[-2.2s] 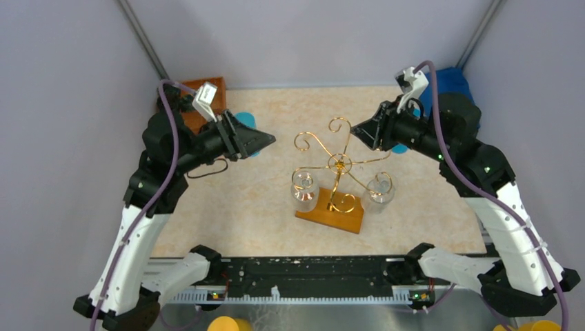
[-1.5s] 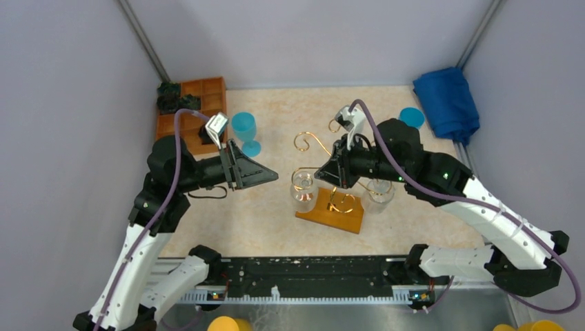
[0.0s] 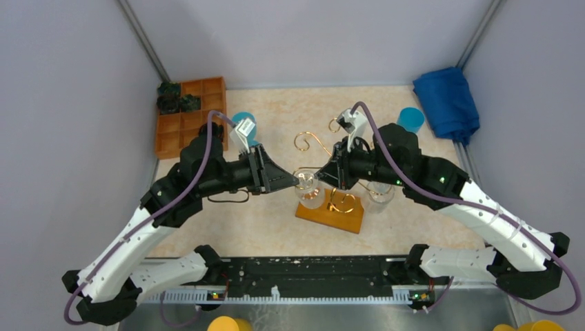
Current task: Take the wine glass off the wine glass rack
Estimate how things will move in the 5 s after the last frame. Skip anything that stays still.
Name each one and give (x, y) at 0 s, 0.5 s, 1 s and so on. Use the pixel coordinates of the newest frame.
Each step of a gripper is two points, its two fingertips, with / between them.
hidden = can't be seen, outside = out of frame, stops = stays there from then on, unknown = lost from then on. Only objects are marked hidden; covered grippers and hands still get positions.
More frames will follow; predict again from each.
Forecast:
clear wine glass: (309, 189) (309, 190) (307, 191) (304, 192) (304, 193) (304, 192) (302, 193) (297, 191) (303, 186) (302, 183) (297, 178)

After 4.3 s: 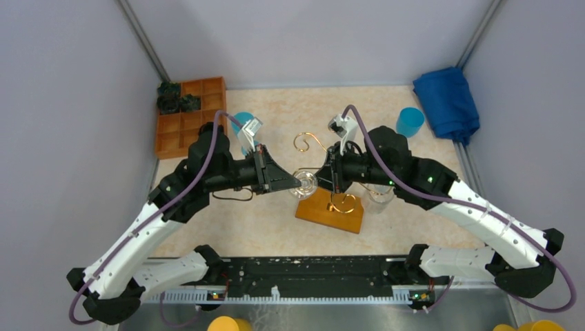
clear wine glass: (303, 185) (299, 180) (295, 172) (299, 165) (307, 170) (310, 176) stops
left gripper: (302, 183)/(301, 186) (297, 177)/(296, 179) (293, 169)/(293, 171) (298, 162)/(298, 165) (307, 164)/(306, 167) (311, 168)/(310, 170) stops

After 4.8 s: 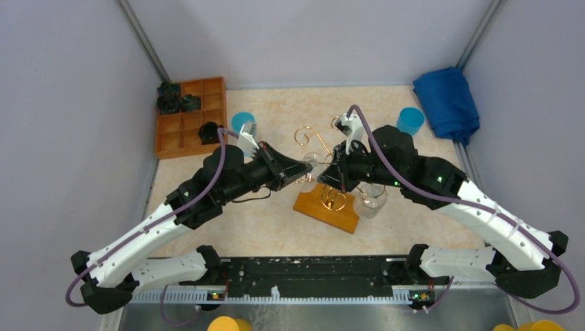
clear wine glass: (310, 173) (312, 174) (310, 175) (308, 176) (309, 183) (304, 191) (279, 174) (253, 145) (273, 98) (300, 45) (313, 19)
left gripper: (313, 165)/(312, 169) (314, 167)/(313, 171) (312, 169)/(311, 173) (311, 172)/(310, 175) (311, 180)/(310, 183) (305, 189)/(304, 192) (281, 173)/(280, 176) (259, 147)/(258, 150) (280, 99)/(279, 102) (305, 44)/(304, 47) (312, 18)/(311, 22)
right gripper: (316, 177)/(319, 181) (318, 178)/(321, 182) (317, 178)/(320, 182) (317, 177)/(320, 181) (316, 172)/(319, 176) (310, 170)/(313, 173) (309, 169)/(312, 172) (309, 167)/(312, 170) (327, 144)/(330, 147) (355, 118)/(357, 123) (386, 77)/(388, 81)

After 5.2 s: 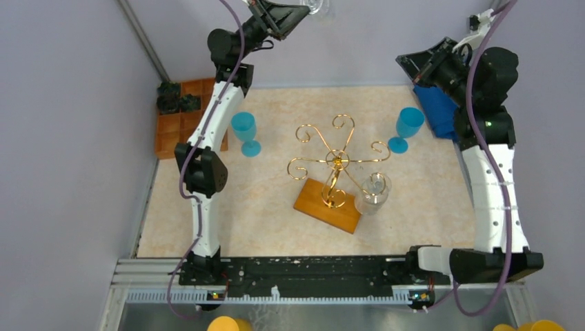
clear wine glass: (315, 5) (327, 19) (344, 34) (351, 40) (354, 42) (354, 42) (355, 45) (358, 49) (361, 58) (367, 73) (373, 89)
left gripper: (310, 8)/(309, 11) (314, 24)/(313, 27) (325, 39)/(324, 41) (330, 44)/(329, 47) (332, 47)/(331, 50) (332, 48)/(331, 51) (331, 49)/(329, 55) (330, 50)/(327, 59) (327, 55)/(323, 65) (322, 64)/(318, 72) (316, 73)/(312, 79)
right gripper: (396, 59)/(399, 62) (391, 49)/(393, 52) (386, 44)/(389, 48) (378, 45)/(381, 49) (368, 44)/(374, 51) (359, 40)/(369, 48) (361, 43)/(367, 50) (366, 47)/(367, 53) (369, 56)/(367, 61) (367, 72)/(369, 75) (365, 88)/(371, 89)

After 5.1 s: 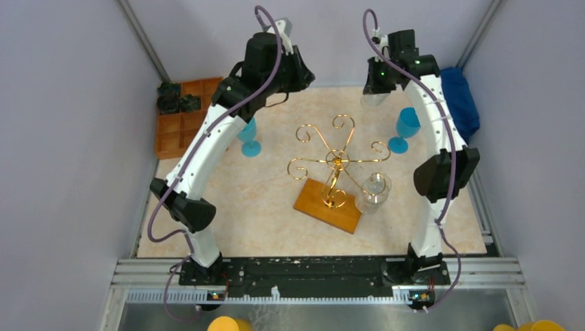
clear wine glass: (375, 93) (368, 107) (364, 123) stops
left gripper: (314, 76)/(311, 81) (300, 89)/(295, 96) (302, 93)/(297, 101) (302, 96)/(298, 102) (305, 99)/(300, 105) (311, 103)/(307, 108) (317, 107)/(314, 112) (317, 115)/(314, 120) stops
right gripper: (365, 92)/(371, 93) (357, 108)/(364, 108) (357, 121)/(362, 121) (352, 121)/(364, 122) (357, 122)/(371, 123) (377, 129)/(387, 131) (397, 136)/(404, 138) (391, 171)/(394, 175) (386, 185)/(389, 189) stops

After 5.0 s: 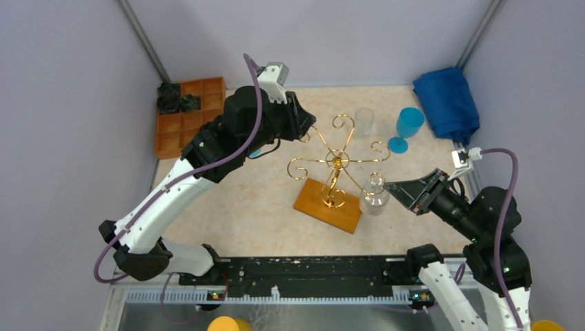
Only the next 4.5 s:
clear wine glass: (375, 196) (377, 190) (372, 191) (369, 193) (367, 189) (366, 180) (367, 172) (377, 166) (393, 164) (409, 149)
right gripper: (383, 185)/(385, 188) (383, 185)/(385, 188) (378, 181)/(380, 185) (376, 180)/(377, 183) (373, 176)/(375, 180) (371, 169)/(373, 172) (373, 162)/(375, 165) (382, 157)/(384, 160) (395, 154)/(397, 157) (411, 136)/(413, 140)

